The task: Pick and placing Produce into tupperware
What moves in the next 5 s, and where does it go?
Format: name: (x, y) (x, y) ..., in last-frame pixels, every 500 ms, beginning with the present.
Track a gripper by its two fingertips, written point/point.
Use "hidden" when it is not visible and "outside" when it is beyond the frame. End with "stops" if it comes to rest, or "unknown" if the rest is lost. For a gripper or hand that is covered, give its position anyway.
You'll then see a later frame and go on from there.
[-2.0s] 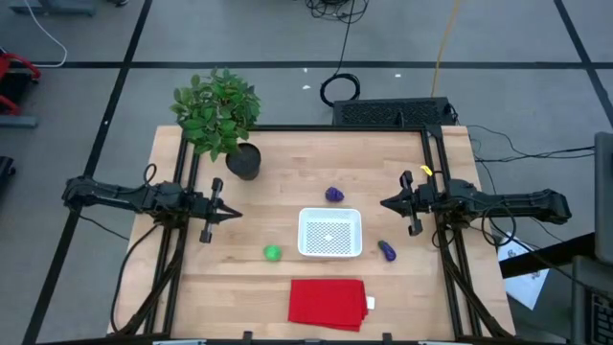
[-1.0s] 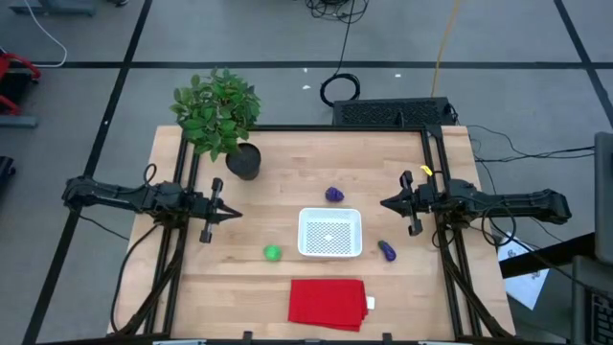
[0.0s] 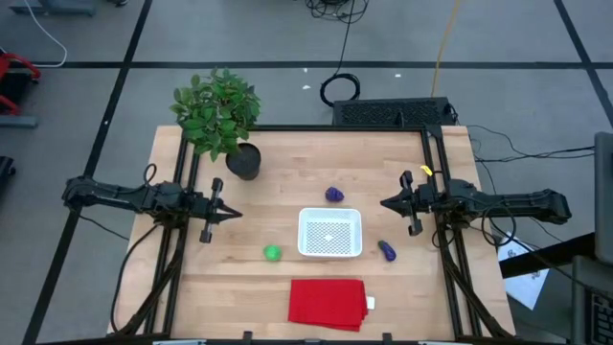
robot's left gripper: (242, 215)/(242, 216) (241, 213)/(241, 214) (240, 209)/(240, 210) (242, 208)/(242, 208) (242, 208)/(242, 208) (242, 200)/(242, 201) (244, 199)/(244, 199) (252, 205)/(252, 205) (255, 207)/(255, 208) (258, 210)/(258, 210) (271, 225)/(271, 226)

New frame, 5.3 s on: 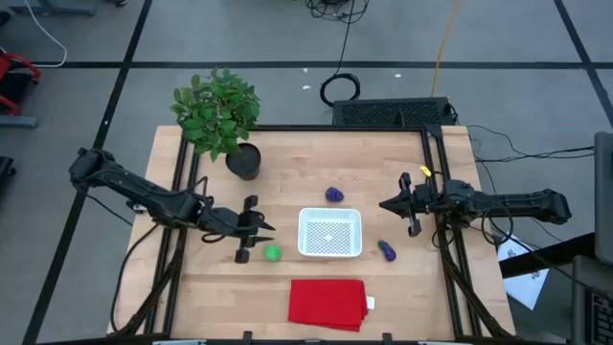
robot's left gripper: (276, 230)/(275, 240) (276, 223)/(274, 245) (276, 228)/(273, 247) (279, 237)/(275, 260) (278, 238)/(274, 261) (279, 240)/(275, 263) (279, 242)/(276, 264) (279, 244)/(275, 266) (281, 242)/(277, 264) (280, 244)/(276, 265) (280, 247)/(277, 262)

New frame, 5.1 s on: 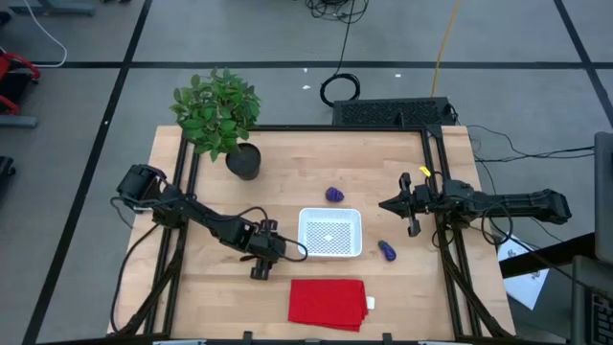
green toy produce: hidden hidden hidden hidden (302, 219) (316, 216) hidden hidden hidden hidden hidden
robot's left gripper: (280, 248)/(278, 262) (280, 248)/(277, 262) (283, 236)/(279, 250) (293, 221)/(289, 236) (304, 213)/(302, 228) (322, 208)/(319, 224) (332, 213)/(328, 227) (335, 214)/(329, 228) (331, 223)/(324, 236) stops

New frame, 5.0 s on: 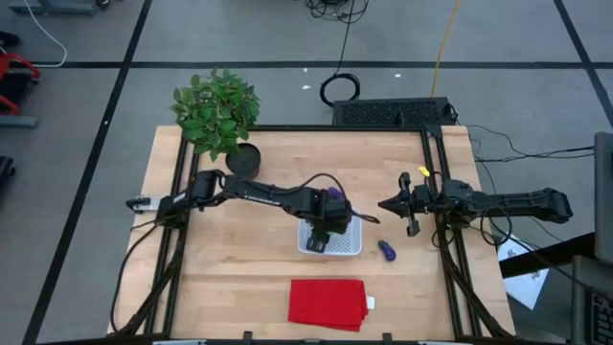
robot's left gripper: (333, 222)/(329, 236) (330, 224)/(326, 237) (324, 224)/(320, 238) (324, 227)/(321, 241) (325, 227)/(321, 241) (326, 225)/(320, 243) (329, 222)/(323, 240) (330, 215)/(327, 225) (327, 225)/(327, 225) (324, 207)/(324, 207) (302, 199)/(302, 199)

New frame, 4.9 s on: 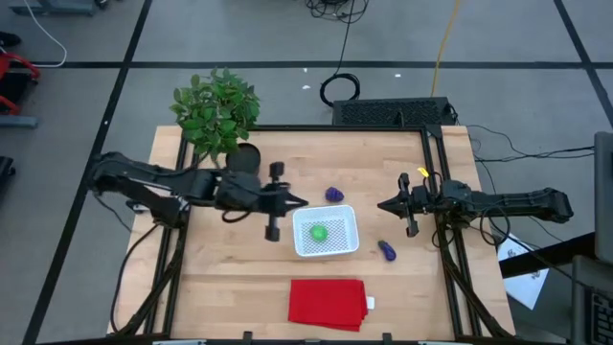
robot's left gripper: (308, 203)/(308, 203) (279, 206)/(279, 206) (261, 206)/(261, 206) (254, 213)/(254, 213) stops
robot's right gripper: (378, 205)/(378, 205) (378, 205)/(378, 205) (378, 205)/(378, 205) (378, 205)/(378, 205) (379, 206)/(379, 206) (382, 204)/(382, 204) (380, 218)/(380, 218) (385, 236)/(385, 236) (392, 244)/(392, 244) (393, 250)/(393, 250) (396, 251)/(396, 251)

